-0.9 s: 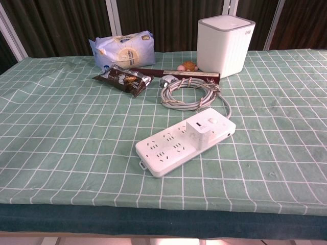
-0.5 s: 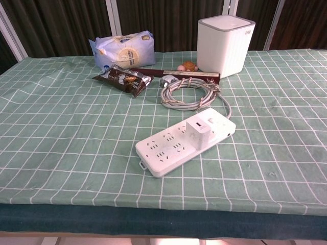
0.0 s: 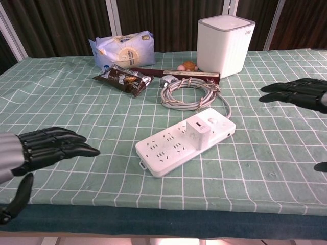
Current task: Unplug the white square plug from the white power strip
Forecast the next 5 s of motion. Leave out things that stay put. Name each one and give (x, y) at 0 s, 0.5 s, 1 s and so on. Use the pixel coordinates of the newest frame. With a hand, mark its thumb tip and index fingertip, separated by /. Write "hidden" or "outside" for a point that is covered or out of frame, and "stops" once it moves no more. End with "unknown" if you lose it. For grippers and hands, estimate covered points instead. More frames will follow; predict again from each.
white square plug: (198, 133) (198, 133) (198, 133) (198, 133) (198, 133) (198, 133) (198, 133) (197, 133) (196, 132) (196, 130) (198, 121)
left robot hand: (31, 175)/(99, 153) (109, 161)/(165, 145) (132, 153)/(177, 140) (137, 158)/(179, 147) (139, 162)/(179, 151) (138, 163)/(179, 152) (138, 165)/(178, 154) (138, 165)/(178, 155) stops
right robot hand: (315, 167)/(260, 100) (258, 163)/(205, 105) (231, 157)/(185, 109) (217, 161)/(173, 116) (206, 160)/(165, 118) (203, 154)/(168, 119) (203, 152)/(177, 128) (202, 150)/(183, 134) (202, 148)/(182, 132) (201, 146)/(182, 130) (202, 138)/(183, 120)

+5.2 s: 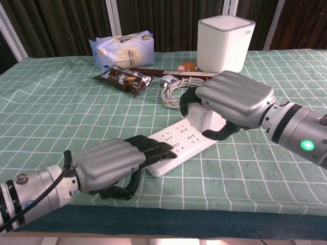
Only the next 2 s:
white square plug: (200, 116) (258, 116) (294, 139) (282, 146) (282, 146)
left robot hand: (137, 167)/(176, 156) (129, 139)/(164, 117) (113, 130)/(143, 101) (90, 115)/(114, 77) outside
right robot hand: (203, 133)/(184, 114) (263, 132)/(241, 114) (311, 148)/(279, 125) (326, 138)/(275, 87) outside

